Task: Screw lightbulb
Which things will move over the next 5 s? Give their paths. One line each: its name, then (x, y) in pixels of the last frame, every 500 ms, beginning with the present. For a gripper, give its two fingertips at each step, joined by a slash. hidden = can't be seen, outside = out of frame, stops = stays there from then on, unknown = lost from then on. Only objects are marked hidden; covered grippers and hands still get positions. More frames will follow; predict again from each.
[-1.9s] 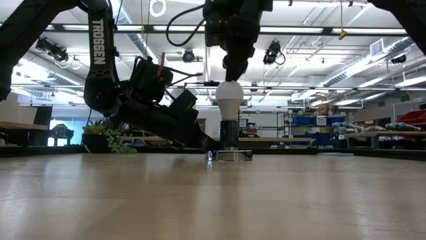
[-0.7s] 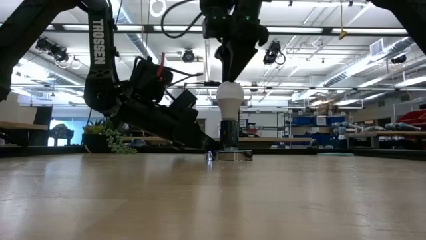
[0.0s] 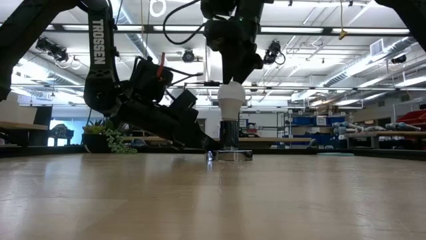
robot's right gripper: (224, 86)/(233, 92) (225, 73)/(221, 80) (230, 86)/(230, 93) (230, 87)/(236, 95) (236, 88)/(234, 93) (229, 84)/(227, 92) (222, 88)/(232, 95) (221, 71)/(220, 79) (230, 86)/(224, 91) (219, 84)/(227, 90) (226, 74)/(221, 80)

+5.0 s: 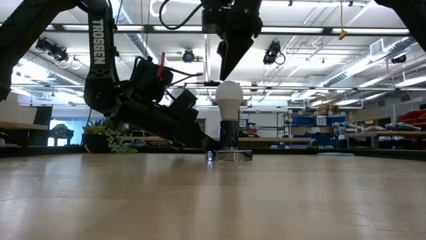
robot's right gripper: (226, 74)/(221, 80) (231, 85)/(225, 90) (223, 86)/(233, 93) (225, 68)/(218, 75) (227, 85)/(224, 91) (221, 82)/(232, 91) (228, 73)/(220, 79) (232, 89)/(226, 94) (224, 94)/(237, 100) (226, 75)/(225, 83) (233, 90)/(222, 93)

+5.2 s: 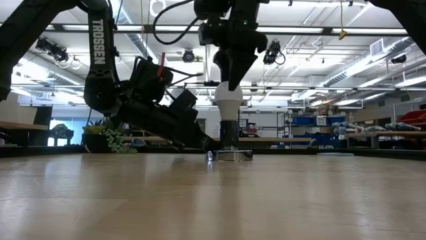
robot's right gripper: (231, 91)/(223, 94) (222, 89)/(234, 97) (232, 79)/(221, 84) (231, 88)/(226, 92) (221, 87)/(233, 94) (222, 70)/(223, 78) (232, 82)/(225, 86) (229, 88)/(229, 93) (218, 80)/(223, 86) (231, 81)/(223, 83) (228, 87)/(222, 91)

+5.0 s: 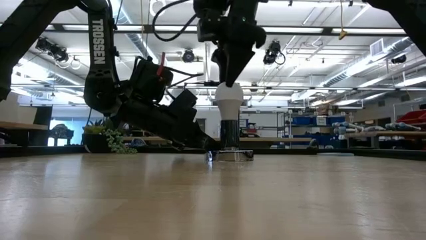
robot's right gripper: (228, 87)/(222, 91) (221, 84)/(232, 92) (225, 74)/(219, 81) (231, 87)/(225, 91) (215, 83)/(224, 91) (228, 81)/(224, 85) (232, 76)/(225, 82) (232, 88)/(224, 93) (224, 87)/(237, 96) (223, 69)/(219, 77) (235, 89)/(225, 92)

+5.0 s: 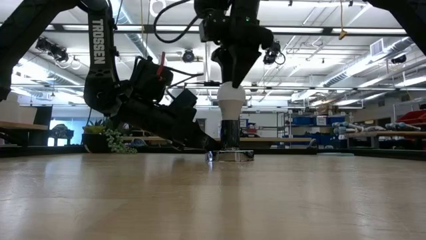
robot's right gripper: (235, 89)/(225, 92) (227, 88)/(238, 94) (228, 77)/(228, 85) (235, 91)/(222, 93) (226, 95)/(241, 102) (219, 70)/(220, 81) (234, 92)/(218, 91) (223, 90)/(236, 97) (217, 73)/(220, 83) (235, 90)/(220, 91) (225, 94)/(226, 98)

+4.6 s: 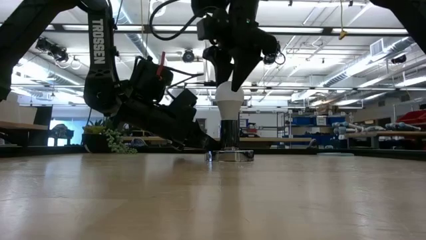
robot's right gripper: (235, 92)/(219, 93) (222, 95)/(230, 100) (214, 83)/(221, 92) (225, 74)/(225, 81) (233, 84)/(222, 87) (226, 88)/(224, 91) (216, 84)/(225, 91) (233, 54)/(234, 59) (241, 64)/(240, 64) (249, 79)/(249, 79) (257, 86)/(257, 86)

